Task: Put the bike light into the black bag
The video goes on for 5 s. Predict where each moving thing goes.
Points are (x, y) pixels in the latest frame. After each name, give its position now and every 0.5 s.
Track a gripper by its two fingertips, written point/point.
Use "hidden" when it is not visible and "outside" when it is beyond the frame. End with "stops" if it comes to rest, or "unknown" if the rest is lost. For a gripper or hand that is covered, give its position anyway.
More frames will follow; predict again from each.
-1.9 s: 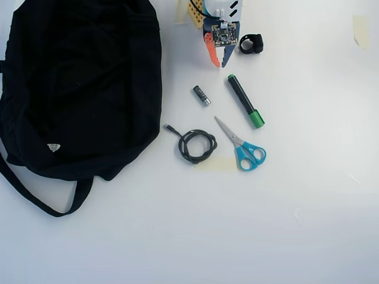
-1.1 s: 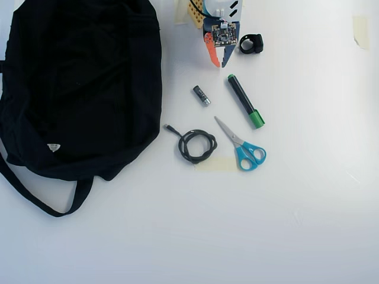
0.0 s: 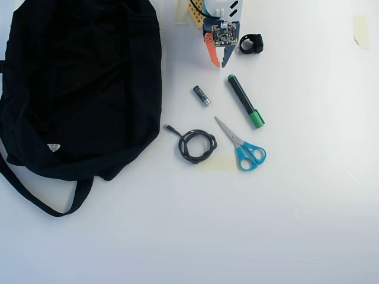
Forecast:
orange and blue gripper: (219, 66)/(223, 67) (219, 66)/(223, 67) (230, 77)/(235, 77) (250, 103)/(257, 103) (234, 143)/(241, 143) (230, 156)/(237, 157) (251, 120)/(257, 121) (270, 78)/(275, 76) (267, 51)/(271, 48) (258, 46)/(262, 43) (253, 50)/(258, 47)

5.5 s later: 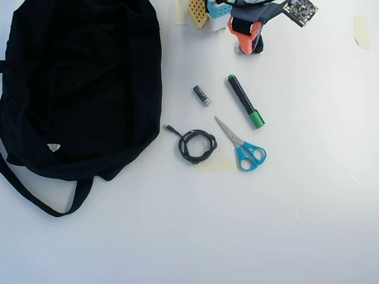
orange and blue gripper: (248, 54)/(253, 51) (249, 50)/(254, 47) (254, 45)/(259, 42) (263, 39)/(268, 37) (265, 37)/(270, 34) (263, 37)/(268, 35) (259, 41)/(264, 39) (253, 45)/(262, 41) (247, 46)/(261, 41) (240, 48)/(261, 40) (232, 48)/(260, 41)

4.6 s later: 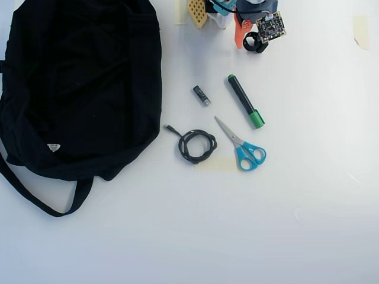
black bike light: (255, 43) (254, 42) (255, 41) (259, 40) (267, 34) (274, 38) (268, 57) (217, 75) (143, 87) (106, 74) (77, 57)
orange and blue gripper: (239, 48)/(261, 40) (230, 48)/(260, 41) (234, 47)/(258, 42) (248, 43)/(258, 41) (257, 39)/(267, 35) (263, 44)/(273, 39) (256, 64)/(266, 58) (204, 79)/(216, 72) (129, 85)/(139, 82) (93, 69)/(102, 70) (70, 48)/(77, 53)

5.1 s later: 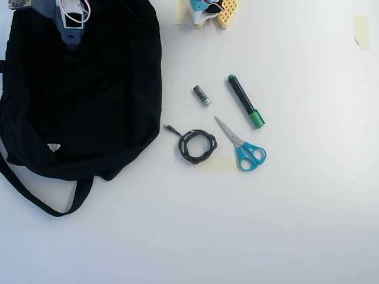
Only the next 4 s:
orange and blue gripper: (66, 44)/(73, 50) (60, 13)/(88, 61) (195, 51)/(208, 54) (233, 42)/(240, 42) (230, 49)/(236, 50) (222, 59)/(228, 59) (216, 66)/(221, 67) stops

